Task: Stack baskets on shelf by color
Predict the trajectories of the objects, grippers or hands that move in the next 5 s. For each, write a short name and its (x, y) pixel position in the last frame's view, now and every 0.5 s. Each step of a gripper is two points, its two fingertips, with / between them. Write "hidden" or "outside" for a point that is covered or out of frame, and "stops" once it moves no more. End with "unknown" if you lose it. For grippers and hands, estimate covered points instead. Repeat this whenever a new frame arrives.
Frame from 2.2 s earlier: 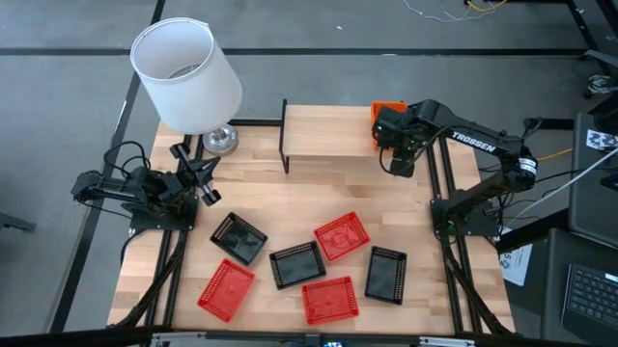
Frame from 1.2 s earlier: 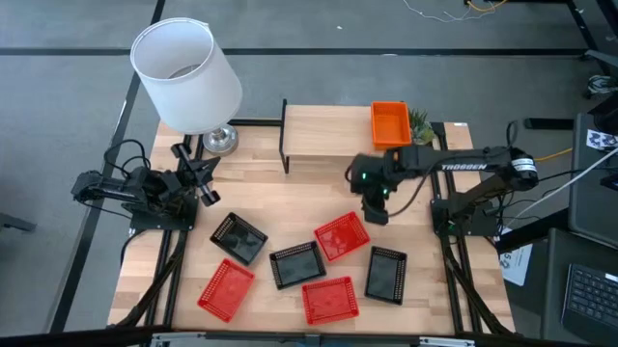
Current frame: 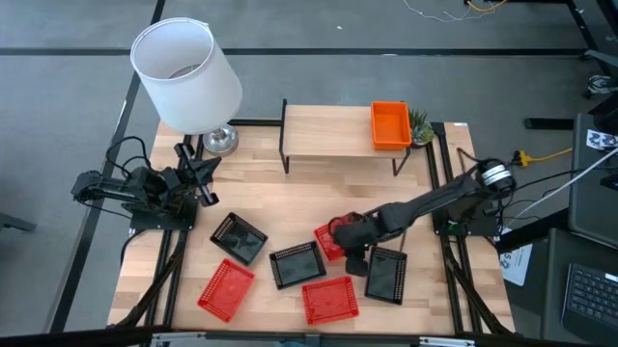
red plastic basket: (341, 236) (339, 221) (339, 210) (343, 206) (352, 200) (352, 200) (352, 200) (352, 200) (350, 200) stops
robot's right gripper: (343, 255)/(344, 249) (355, 217)/(356, 211) (319, 224)/(321, 218) (323, 236)/(325, 230) (354, 238)/(356, 232) (353, 237)/(355, 230) (351, 228)/(352, 222) (346, 228)/(348, 222) (352, 230)/(353, 224) (346, 224)/(347, 218) (346, 220)/(347, 214)

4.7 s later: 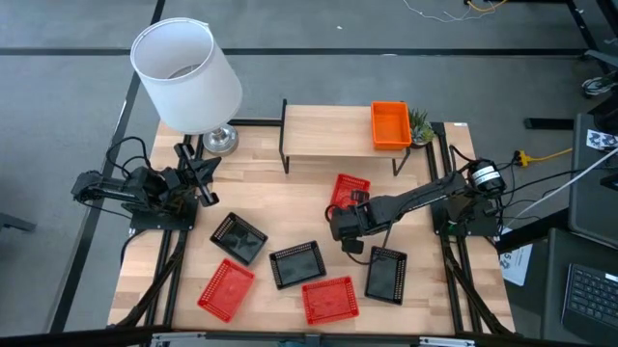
red plastic basket: (349, 197) (349, 195) (344, 175) (339, 156) (334, 137) (326, 122) (308, 120) (307, 125) stops
robot's right gripper: (347, 224)/(348, 218) (347, 219)/(348, 213) (338, 202)/(338, 202) (338, 195)/(338, 195) (347, 143)/(347, 143) (320, 145)/(320, 145) (308, 141)/(308, 141) (308, 146)/(309, 143) (304, 147)/(305, 139) (352, 210)/(353, 202) (369, 259)/(372, 251)

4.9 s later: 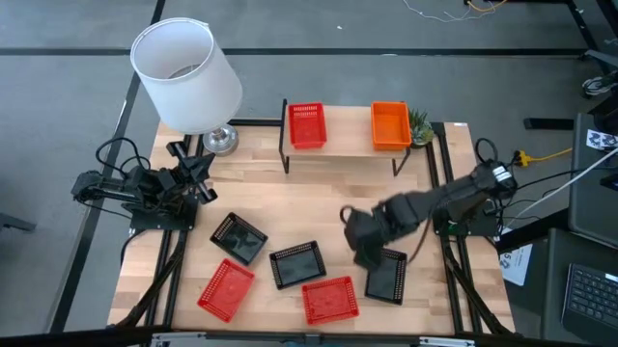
black plastic basket: (386, 276) (386, 276) (386, 276) (386, 276) (387, 275) (369, 240) (354, 184) (362, 101) (346, 107) (348, 122) (349, 126)
robot's left gripper: (213, 153)/(213, 153) (214, 154)/(214, 154) (214, 154)/(214, 154) (218, 156)/(218, 156) (218, 156)/(218, 156) (219, 157)/(219, 157) (219, 157)/(219, 157) (224, 160)/(224, 160) stops
robot's right gripper: (367, 245)/(370, 238) (375, 288)/(378, 281) (377, 304)/(379, 296) (376, 303)/(378, 295) (377, 302)/(379, 296) (385, 290)/(385, 289) (348, 214)/(348, 214) (358, 119)/(358, 119) (347, 135)/(347, 135) (345, 145)/(345, 145) (346, 149)/(346, 144)

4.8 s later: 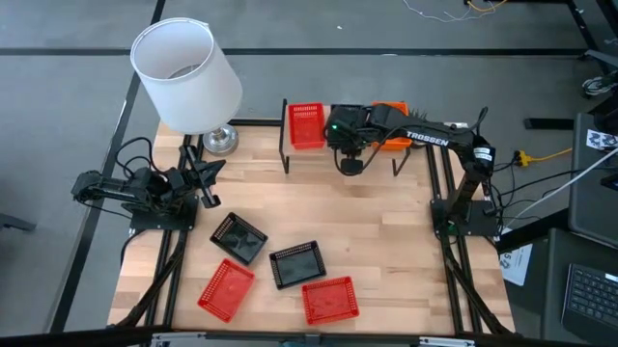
black plastic basket: (238, 238) (238, 238) (238, 238) (238, 238) (238, 238) (238, 238) (251, 234) (255, 232) (255, 232) (318, 219) (318, 219)
robot's left gripper: (224, 160)/(224, 160) (224, 160)/(224, 160) (224, 160)/(224, 160) (224, 160)/(224, 160) (243, 177)/(243, 177) (234, 229)/(234, 229) (274, 230)/(274, 230) (258, 228)/(258, 228) (219, 237)/(219, 237) (270, 243)/(270, 243) (192, 292)/(192, 292)
robot's right gripper: (345, 149)/(345, 146) (346, 149)/(347, 143) (344, 142)/(345, 135) (332, 191)/(329, 184) (349, 223)/(347, 216) (375, 243)/(375, 236) (385, 265)/(386, 258) (384, 283)/(386, 275) (382, 289)/(383, 281) stops

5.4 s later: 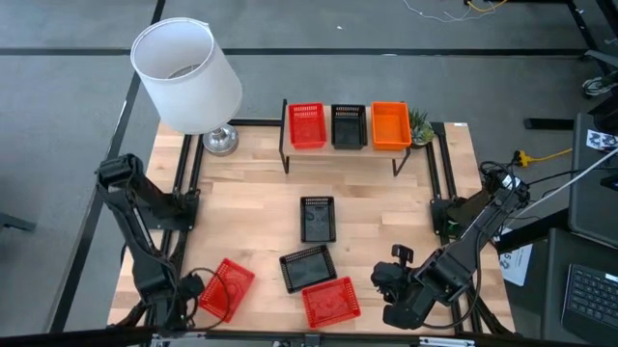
black plastic basket: (318, 219) (318, 219) (318, 219) (318, 219) (320, 218) (332, 216) (337, 214) (337, 214) (337, 214) (342, 208) (354, 181)
black plastic basket: (308, 268) (314, 267) (316, 266) (318, 266) (321, 264) (327, 260) stops
red plastic basket: (226, 290) (267, 306) (270, 294) (273, 283) (279, 263) (293, 220) stops
robot's left gripper: (177, 314)/(177, 314) (253, 282)/(253, 282) (243, 328)/(243, 328) (271, 302)/(271, 302) (295, 240)/(295, 240) (297, 209)/(297, 209) (244, 206)/(244, 206) stops
robot's right gripper: (379, 292)/(380, 283) (378, 293)/(380, 284) (377, 293)/(377, 284) (376, 292)/(376, 283) (376, 293)/(376, 283) (374, 291)/(375, 283) (357, 243)/(360, 235) (327, 240)/(328, 233) (324, 236)/(326, 229) (328, 236)/(329, 231) (349, 230)/(349, 229)

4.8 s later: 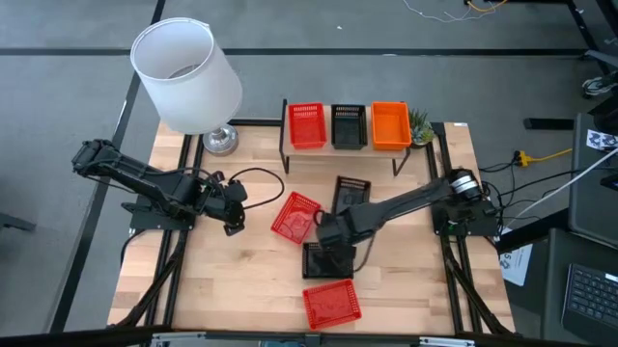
black plastic basket: (350, 200) (361, 152) (350, 109) (353, 115) (351, 121) stops
robot's right gripper: (344, 225)/(344, 224) (351, 180)/(351, 180) (341, 135)/(341, 135) (347, 139)/(347, 139) (349, 142)/(349, 138) (348, 142)/(349, 136) (342, 147)/(344, 141) (348, 144)/(350, 139) (333, 184)/(334, 179) (343, 236)/(341, 230) (338, 258)/(336, 252)

